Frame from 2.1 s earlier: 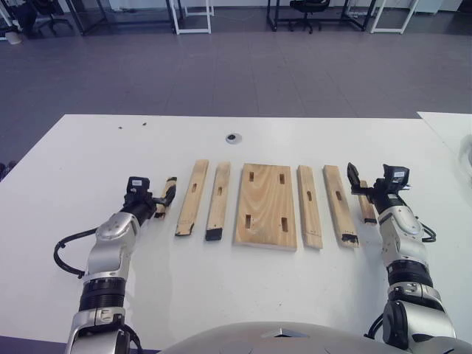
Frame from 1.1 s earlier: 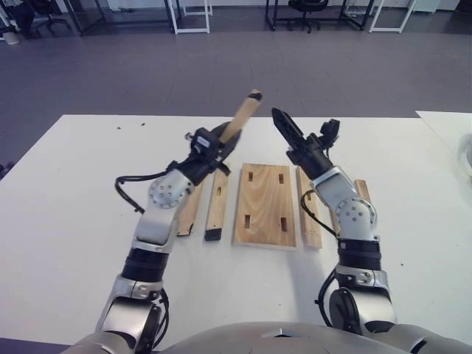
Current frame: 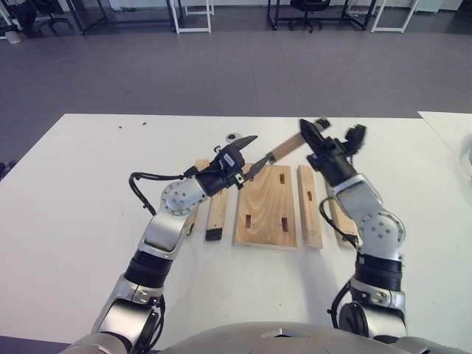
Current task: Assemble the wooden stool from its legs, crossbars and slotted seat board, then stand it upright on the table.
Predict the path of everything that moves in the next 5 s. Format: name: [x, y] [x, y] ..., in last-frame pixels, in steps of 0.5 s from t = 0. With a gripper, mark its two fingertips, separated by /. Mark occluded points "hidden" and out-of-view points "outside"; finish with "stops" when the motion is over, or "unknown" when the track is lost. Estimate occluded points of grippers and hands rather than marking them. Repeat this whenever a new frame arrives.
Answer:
short wooden crossbar: [298, 141] [328, 175] [331, 182] [328, 180] [324, 181] [322, 180] [321, 181] [307, 174] [285, 161] [281, 164] [268, 172]
slotted wooden leg: [310, 206] [309, 206] [306, 206] [308, 205] [314, 206] [315, 205] [315, 206] [296, 194] [266, 174] [257, 175] [239, 178]
left gripper: [258, 136]/[271, 155] [219, 133]/[240, 144] [212, 134]/[234, 144] [214, 137]/[236, 146] [215, 139]/[238, 148] [215, 139]/[238, 149] [216, 141]/[239, 148] [226, 139]/[244, 143] [240, 136]/[252, 133] [238, 143]/[249, 140] [221, 151]/[234, 147]
right gripper: [300, 119]/[313, 123] [332, 157]/[343, 161] [333, 164]/[344, 168] [330, 163]/[342, 167] [320, 165]/[332, 166] [311, 183]/[331, 181] [308, 199]/[329, 195] [291, 197]/[310, 190] [264, 183]/[282, 172] [258, 186]/[277, 173] [270, 201]/[287, 183]

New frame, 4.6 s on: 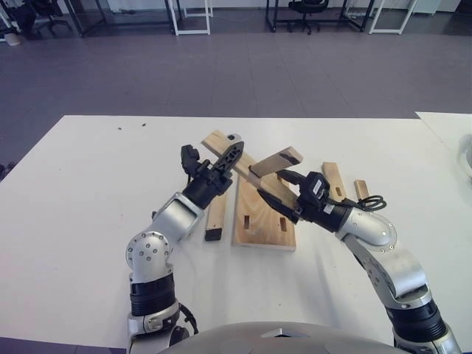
short wooden crossbar: [276, 162] [266, 175] [256, 187] [254, 190] [256, 186] [279, 191] [285, 193] stops
slotted wooden leg: [253, 174] [236, 179] [219, 183] [216, 181] [221, 175] [240, 186] [245, 189] stops
slotted wooden leg: [218, 201] [218, 202] [217, 203] [217, 202] [216, 201] [212, 200] [213, 199] [215, 198] [217, 196] [244, 159] [272, 122]
slotted wooden seat board: [265, 206] [263, 206] [260, 206] [258, 204] [257, 199] [269, 202] stops
left gripper: [234, 145]/[243, 142] [218, 152]/[232, 149] [202, 160]/[221, 156] [202, 159]/[222, 156] [211, 153]/[229, 152] [214, 83]/[246, 90] [210, 104]/[242, 112] [204, 152]/[232, 158] [198, 199]/[221, 204] [219, 166]/[238, 177] [240, 133]/[255, 150]
right gripper: [257, 189]/[276, 172] [274, 204]/[290, 186] [291, 218]/[305, 200] [292, 227]/[303, 208] [284, 230]/[294, 210] [316, 177]/[334, 163] [320, 163]/[341, 153] [317, 163]/[337, 153] [313, 162]/[333, 154] [308, 120]/[326, 118] [302, 79]/[318, 81]

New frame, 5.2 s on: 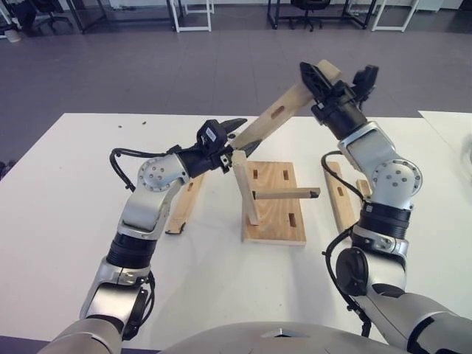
short wooden crossbar: [286, 193] [297, 191] [307, 189] [318, 187] [313, 184] [280, 190] [270, 200] [250, 214] [246, 189] [259, 162] [267, 153]
slotted wooden leg: [246, 189] [257, 186] [269, 183] [281, 181] [278, 178] [244, 179] [233, 184] [224, 188] [247, 164] [246, 151] [236, 146]
slotted wooden leg: [283, 108] [308, 133] [333, 159] [358, 185] [352, 179] [322, 190] [311, 205] [280, 235] [243, 209] [269, 163] [299, 150]
slotted wooden seat board: [273, 202] [282, 201] [291, 200] [300, 198] [296, 195] [275, 200] [271, 210] [270, 228] [273, 227] [272, 220] [262, 217]
left gripper: [248, 119]/[262, 139] [245, 131]/[265, 149] [242, 142]/[269, 160] [239, 153]/[272, 170] [237, 146]/[272, 160] [199, 155]/[232, 165] [203, 204]/[223, 229] [209, 214]/[222, 245] [201, 176]/[214, 204] [212, 162]/[226, 187] [211, 167]/[228, 192]
right gripper: [300, 62]/[316, 66] [323, 91]/[339, 95] [345, 120]/[362, 124] [368, 149]/[386, 153] [327, 162]/[353, 160] [299, 190]/[330, 184] [321, 207]/[339, 188] [315, 209]/[323, 192] [318, 197]/[325, 180] [306, 201]/[311, 184] [317, 180]/[331, 166]

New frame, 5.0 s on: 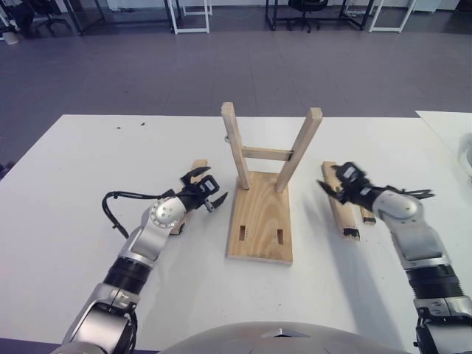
short wooden crossbar: [365, 201] [364, 201] [378, 165] [308, 131] [242, 111] [191, 152] [171, 170] [174, 172] stops
slotted wooden leg: [187, 197] [187, 198] [187, 198] [187, 198] [187, 198] [187, 198] [188, 197] [190, 197] [186, 198] [176, 200] [175, 200]
left gripper: [211, 167]/[228, 192] [219, 195]/[235, 223] [227, 128]/[259, 145] [234, 100]/[255, 105] [230, 88]/[242, 83] [179, 135]/[189, 131] [159, 156]/[167, 152] [162, 157]/[170, 154] [161, 158]/[169, 155] [159, 160]/[170, 157] [158, 165]/[181, 166]
right gripper: [317, 180]/[331, 166] [353, 201]/[371, 201] [369, 170]/[386, 173] [302, 141]/[318, 133] [252, 126]/[266, 110] [267, 168]/[282, 153] [271, 189]/[286, 175] [269, 194]/[283, 179] [268, 194]/[282, 180] [268, 195]/[282, 181] [269, 190]/[283, 176]

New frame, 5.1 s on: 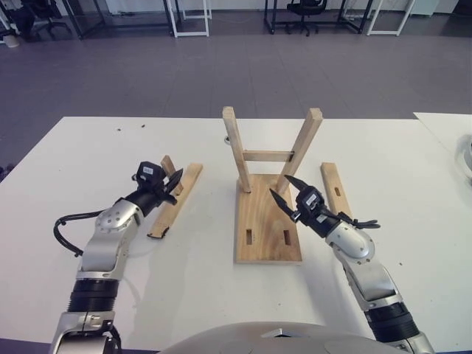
short wooden crossbar: [268, 156] [268, 156] [268, 156] [268, 156] [270, 156] [270, 156] [274, 154] [278, 153] [281, 146] stops
short wooden crossbar: [173, 175] [171, 175] [176, 176] [125, 139] [167, 29] [220, 91] [273, 143] [326, 194] [306, 194] stops
slotted wooden leg: [237, 150] [238, 150] [238, 150] [237, 150] [239, 150] [239, 150] [244, 150] [249, 150] [253, 145] stops
slotted wooden leg: [299, 150] [301, 150] [301, 150] [300, 150] [302, 150] [302, 150] [304, 147] [307, 145] [308, 138] stops
slotted wooden leg: [176, 201] [176, 201] [178, 198] [151, 154] [225, 59] [257, 110] [311, 152] [366, 195] [346, 185] stops
slotted wooden seat board: [268, 218] [268, 218] [268, 218] [268, 218] [268, 218] [268, 218] [277, 215] [285, 212] [288, 205] stops
left gripper: [157, 167]/[183, 168] [160, 205]/[186, 212] [162, 205]/[181, 211] [133, 176]/[153, 178] [186, 92]/[213, 110] [215, 128]/[232, 150] [211, 153]/[234, 178] [207, 177]/[235, 206] [212, 171]/[240, 199] [206, 165]/[235, 191] [207, 161]/[237, 185]
right gripper: [269, 188]/[284, 175] [267, 190]/[282, 177] [265, 193]/[280, 179] [285, 139]/[299, 133] [261, 0]/[277, 0] [279, 50]/[296, 55] [330, 103]/[346, 107] [381, 156]/[395, 159] [344, 150]/[359, 151] [371, 172]/[393, 155] [341, 204]/[363, 199]

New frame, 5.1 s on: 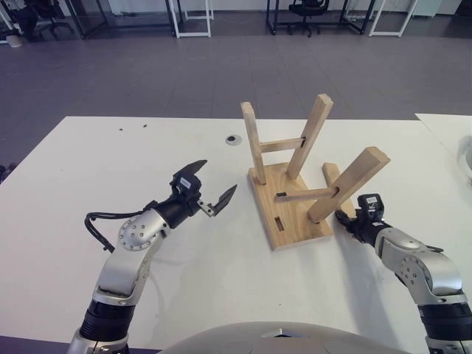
short wooden crossbar: [282, 145] [282, 145] [284, 144] [283, 144] [281, 144] [266, 146] [264, 145] [265, 146] [268, 147] [272, 146] [272, 148]
short wooden crossbar: [307, 195] [307, 195] [308, 195] [307, 195] [305, 195] [259, 197] [250, 194] [253, 193] [252, 194] [258, 197] [268, 202]
slotted wooden leg: [254, 143] [254, 143] [255, 142] [254, 142] [252, 142] [237, 139] [234, 137] [236, 137] [240, 137] stops
slotted wooden leg: [310, 136] [310, 135] [311, 135] [310, 135] [309, 135] [296, 143] [293, 144] [295, 143] [298, 146] [302, 145] [304, 145]
slotted wooden leg: [348, 185] [350, 184] [351, 184] [350, 184] [348, 184] [303, 197] [293, 196] [296, 195] [293, 199] [301, 200] [314, 201]
slotted wooden leg: [341, 201] [354, 4] [279, 8] [250, 65] [228, 158] [201, 187] [192, 184] [205, 184] [215, 181] [219, 183] [227, 192]
slotted wooden seat board: [288, 204] [288, 204] [290, 204] [289, 204] [287, 204] [260, 207] [255, 205] [258, 205] [256, 206] [260, 206] [265, 209]
left gripper: [207, 160]/[237, 184] outside outside outside [204, 142]/[215, 137] [176, 158]/[184, 154] [168, 154]/[177, 150] [187, 155]/[198, 151] [202, 156]/[221, 154] [202, 140]/[234, 144] [163, 7]/[198, 18]
right gripper: [336, 210]/[357, 208] [341, 16]/[383, 0] [285, 48]/[317, 15] [292, 107]/[319, 75] [326, 192]/[346, 169] [292, 219]/[308, 201] [290, 211]/[306, 191] [295, 194]/[311, 175] [293, 162]/[314, 147] [317, 127]/[340, 116] [394, 25]/[413, 22]

